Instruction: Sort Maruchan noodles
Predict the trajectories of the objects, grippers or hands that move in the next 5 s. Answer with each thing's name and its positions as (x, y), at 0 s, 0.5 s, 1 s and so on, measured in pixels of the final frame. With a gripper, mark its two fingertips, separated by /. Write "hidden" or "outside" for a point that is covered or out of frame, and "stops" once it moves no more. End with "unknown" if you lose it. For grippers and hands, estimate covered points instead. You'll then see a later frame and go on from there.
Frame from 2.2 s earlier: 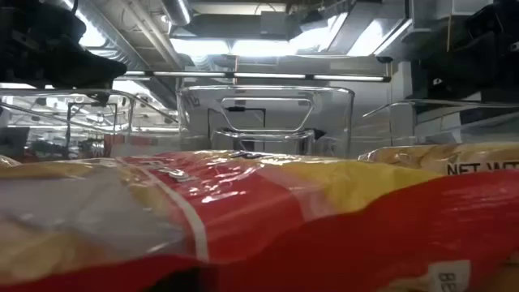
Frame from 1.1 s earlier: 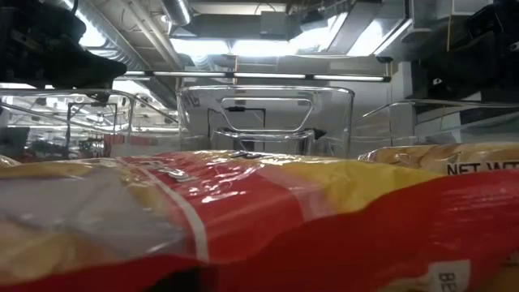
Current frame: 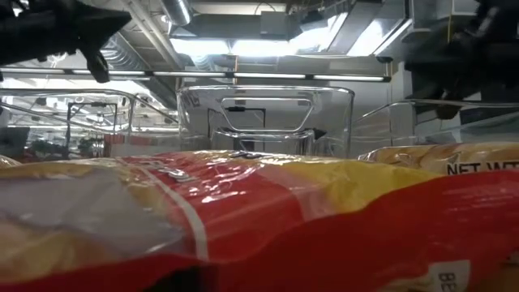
robot's left gripper: (131, 16)/(131, 16) outside outside (236, 57)/(236, 57) (250, 111)/(252, 110) (247, 144)/(252, 142) (247, 160)/(253, 159) (249, 160)/(252, 160) (250, 157)/(250, 157) (250, 133)/(250, 133) (249, 96)/(249, 96)
robot's right gripper: (402, 60)/(401, 63) (396, 56)/(396, 59) (396, 59)/(396, 62) (396, 63)/(395, 66) (396, 74)/(395, 76) stops

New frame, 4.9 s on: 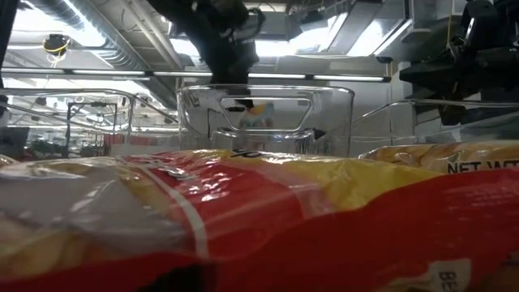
yellow and blue Maruchan noodle packet: (255, 130) (248, 92) (251, 95) (261, 130) (289, 154) stops
robot's left gripper: (251, 106)/(251, 106) (247, 64)/(247, 64) (249, 60)/(249, 60) (252, 66)/(252, 66) (265, 61)/(265, 61) (203, 52)/(203, 52) (176, 46)/(176, 46) (122, 40)/(122, 40) (118, 33)/(118, 33) stops
robot's right gripper: (396, 74)/(396, 76) (396, 74)/(396, 76) (397, 73)/(397, 75) (400, 70)/(399, 72) (404, 66)/(403, 69) (402, 17)/(401, 19) (318, 34)/(318, 36) (266, 70)/(273, 80) (269, 114)/(281, 125) (263, 120)/(278, 130) (270, 127)/(285, 135)

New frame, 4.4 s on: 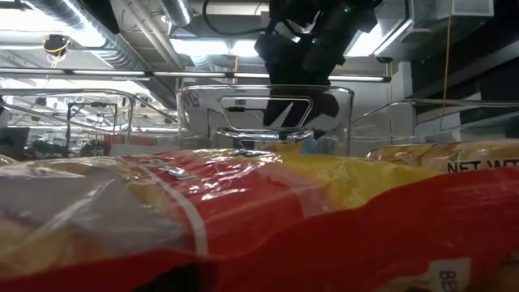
robot's right gripper: (263, 120)/(278, 130) (269, 126)/(284, 135) (265, 140)/(280, 149) (264, 142)/(276, 151) (263, 142)/(272, 149) (263, 136)/(269, 140) (266, 134)/(266, 134) (237, 93)/(247, 103) (248, 120)/(258, 126) (266, 135)/(277, 139) (266, 138)/(277, 142)

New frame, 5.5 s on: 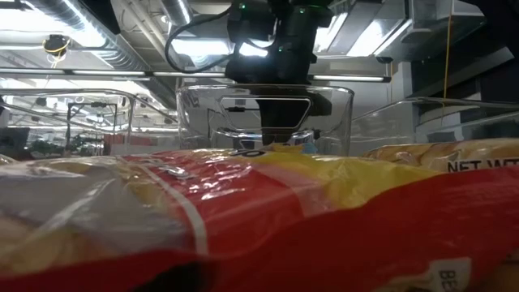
yellow and blue Maruchan noodle packet: (288, 154) (289, 154) (290, 155) (290, 155) (290, 155) (290, 155) hidden hidden (281, 141) (280, 137) (275, 136)
robot's right gripper: (266, 140)/(275, 143) (267, 148)/(272, 149) (269, 152)/(270, 152) (270, 135)/(270, 135) (263, 129)/(271, 133) (256, 133)/(276, 140) (265, 153)/(284, 159) (270, 157)/(279, 160) (266, 142)/(266, 142) (275, 115)/(275, 116) (274, 120)/(274, 120)

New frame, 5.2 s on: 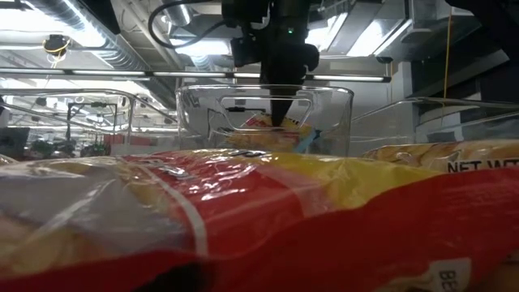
yellow and blue Maruchan noodle packet: (272, 137) (268, 137) (264, 136) (260, 140) (256, 144) (255, 144) (259, 148) (261, 153) stops
robot's right gripper: (274, 121)/(274, 121) (270, 120)/(270, 120) (267, 119)/(267, 119) (264, 123)/(264, 123) (260, 127)/(260, 127) (258, 128)/(258, 128) (263, 130)/(261, 127) (281, 117)/(279, 113) (333, 83)/(335, 81) (306, 137)/(310, 139) (303, 141)/(317, 145)

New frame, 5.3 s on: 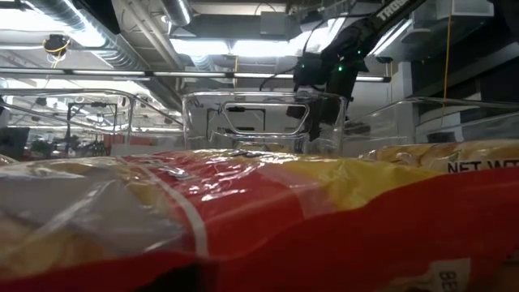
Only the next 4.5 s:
yellow Maruchan noodle packet with red stripe: hidden hidden hidden hidden (285, 132) (288, 82) (287, 46) (293, 40) (292, 40) (281, 69)
robot's right gripper: (306, 153)/(324, 156) (294, 166)/(312, 172) (293, 169)/(299, 172) (291, 163)/(291, 163) (281, 121)/(282, 121) (284, 53)/(284, 53) (281, 10)/(281, 10) (290, 2)/(290, 2) outside (285, 18)/(284, 18)

